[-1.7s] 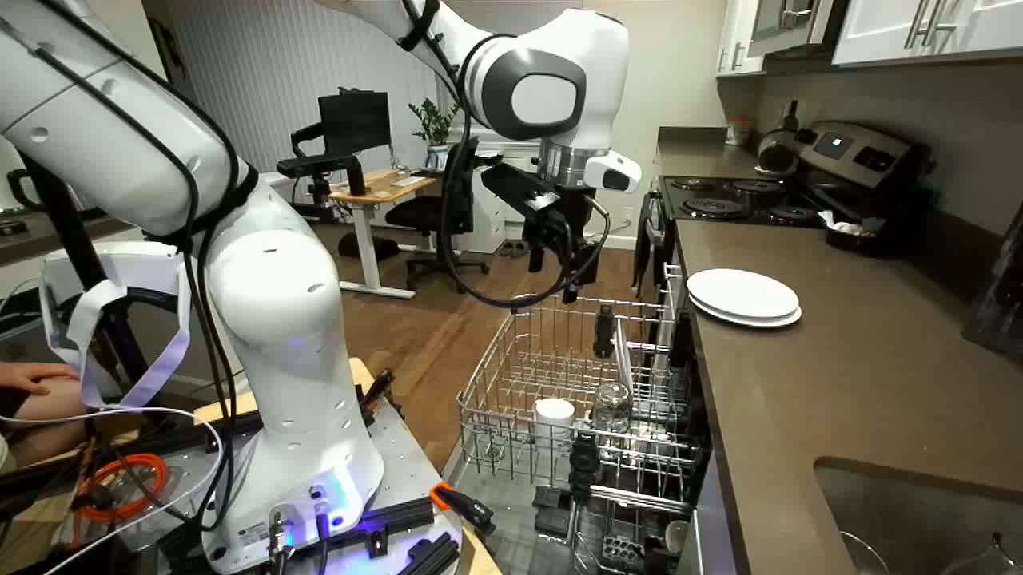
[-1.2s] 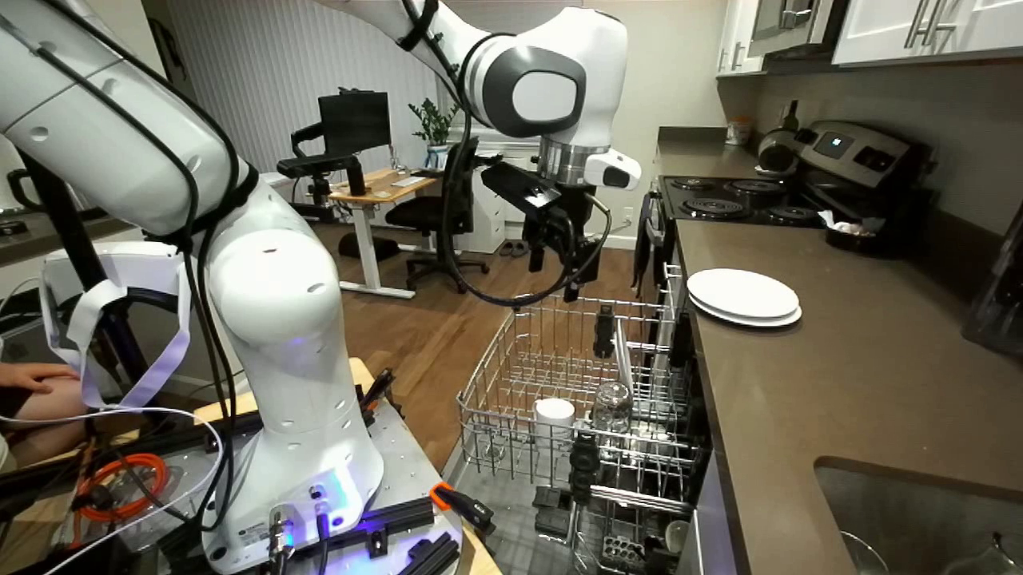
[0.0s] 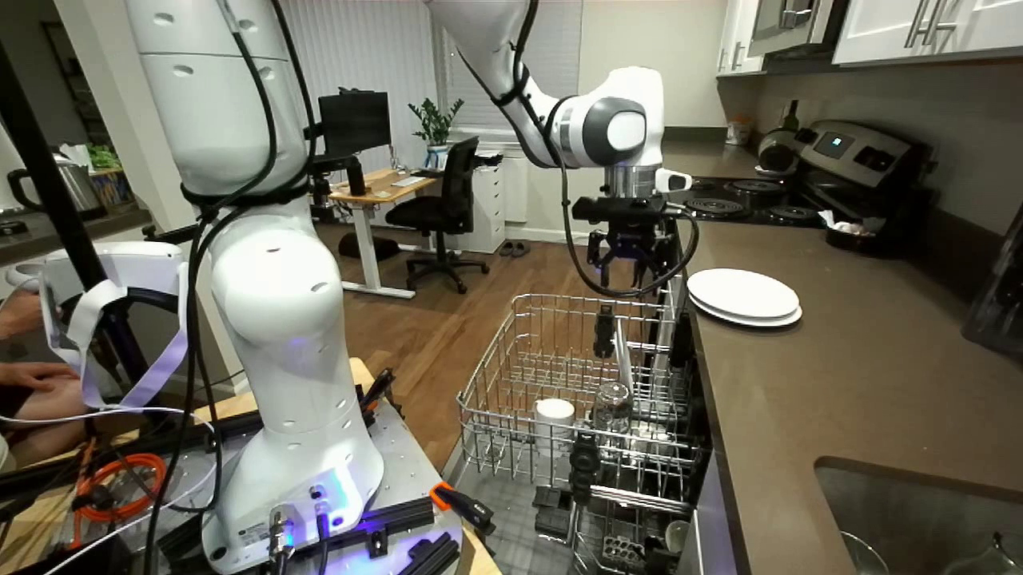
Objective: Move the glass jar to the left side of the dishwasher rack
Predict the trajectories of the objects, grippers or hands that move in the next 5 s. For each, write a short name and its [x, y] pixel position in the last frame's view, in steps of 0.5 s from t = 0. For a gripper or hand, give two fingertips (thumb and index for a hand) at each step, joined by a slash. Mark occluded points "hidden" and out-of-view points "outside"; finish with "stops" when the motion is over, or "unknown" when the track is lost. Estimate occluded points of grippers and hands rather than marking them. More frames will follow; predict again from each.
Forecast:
human hand on the left: [32, 297]/[45, 311] [32, 265]/[46, 276] [33, 270]/[47, 279] [34, 294]/[47, 303] [35, 318]/[48, 327] [33, 297]/[46, 306] [31, 260]/[44, 268] [32, 288]/[45, 300] [32, 309]/[45, 320] [32, 307]/[46, 321] [32, 300]/[46, 316]
gripper: [654, 295]/[607, 288] [645, 332]/[602, 322] [641, 343]/[599, 331] [639, 357]/[598, 346] [627, 392]/[589, 378] [634, 408]/[595, 395] [634, 403]/[596, 389] [634, 385]/[595, 371] [625, 404]/[588, 389] [622, 417]/[585, 401] [626, 419]/[589, 404]

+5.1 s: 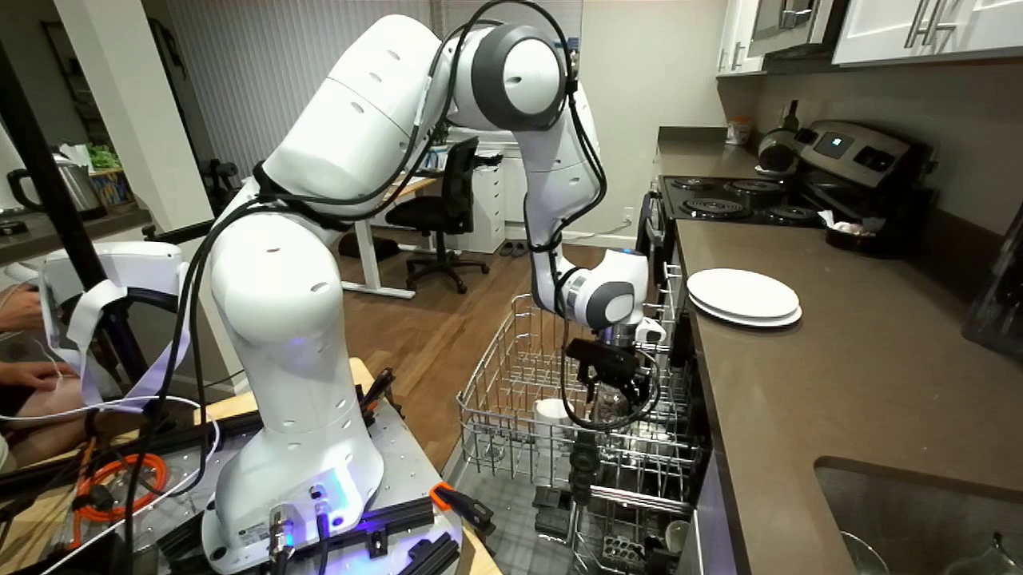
clear glass jar: [611, 415] [611, 415] [609, 410] [608, 379] [602, 338] [584, 308] [580, 303] [579, 303] [573, 313] [574, 325] [575, 336]
human hand on the left: [32, 294]/[46, 310] [28, 290]/[45, 305] [24, 259]/[43, 269] [20, 203]/[37, 208] [18, 183]/[36, 188] [23, 189]/[41, 194] [25, 196]/[45, 203] [27, 204]/[50, 214] [30, 223]/[55, 231] [34, 238]/[60, 245] [32, 251]/[52, 260]
gripper: [627, 418]/[591, 402] [629, 414]/[596, 400] [628, 414]/[595, 400] [627, 382]/[593, 369] [622, 324]/[586, 317] [599, 297]/[565, 292] [597, 290]/[564, 287] [595, 296]/[564, 292] [589, 305]/[559, 300] [589, 319]/[560, 313] [591, 332]/[563, 326]

